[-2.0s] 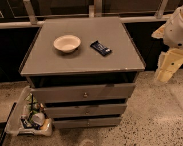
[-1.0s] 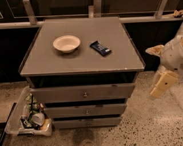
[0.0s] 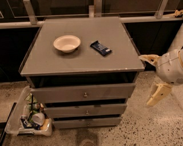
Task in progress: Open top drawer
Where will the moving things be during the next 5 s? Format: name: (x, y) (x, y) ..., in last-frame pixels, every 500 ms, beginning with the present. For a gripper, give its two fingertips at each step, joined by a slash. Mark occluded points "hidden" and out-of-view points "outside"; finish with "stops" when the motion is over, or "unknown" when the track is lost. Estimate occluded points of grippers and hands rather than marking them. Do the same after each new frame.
robot gripper with yellow fingers: (139, 57)/(146, 106) (133, 62)/(140, 108) (125, 69)/(130, 110) (124, 72)/(125, 111) (122, 74)/(121, 111) (118, 74)/(118, 110) (115, 75)/(115, 109) (112, 77)/(113, 111) (110, 77)/(111, 110) (108, 76)/(110, 108) (109, 78)/(110, 107)

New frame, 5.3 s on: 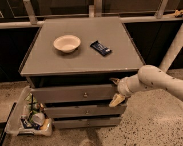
gray top drawer: (84, 88) (84, 89) (83, 91) (83, 92) (83, 92) (83, 92) (83, 92) (83, 94) (83, 96) (83, 98) (83, 99)
robot gripper with yellow fingers: (110, 79)/(110, 106) (109, 82)/(108, 99) (109, 86)/(109, 95) (109, 87)/(109, 97) (109, 87)/(109, 97) (109, 88)/(110, 101) (111, 84)/(113, 115) (111, 88)/(112, 109) (111, 92)/(111, 103) (111, 96)/(111, 107) (112, 99)/(112, 109)

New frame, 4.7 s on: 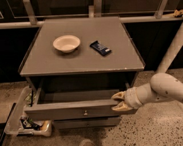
gray top drawer: (83, 98) (83, 99) (83, 99) (83, 99) (83, 100) (83, 102) (82, 105) (82, 107) stops
robot gripper with yellow fingers: (111, 98)/(112, 108) (112, 99)/(112, 109) (112, 99)/(112, 109) (112, 96)/(114, 117) (115, 94)/(120, 129) (114, 104)/(116, 121) (113, 110)/(115, 121) (115, 114)/(116, 125) (115, 115)/(117, 126) (116, 113)/(121, 131) (118, 108)/(132, 145)

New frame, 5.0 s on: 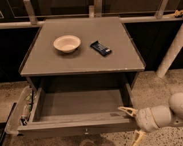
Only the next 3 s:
gray top drawer: (82, 107) (82, 109) (82, 111) stops
robot gripper with yellow fingers: (118, 108)/(132, 145) (120, 114)/(131, 144) (120, 120)/(124, 139) (120, 123)/(123, 135) (120, 122)/(122, 135) (120, 120)/(125, 138) (120, 115)/(134, 145)

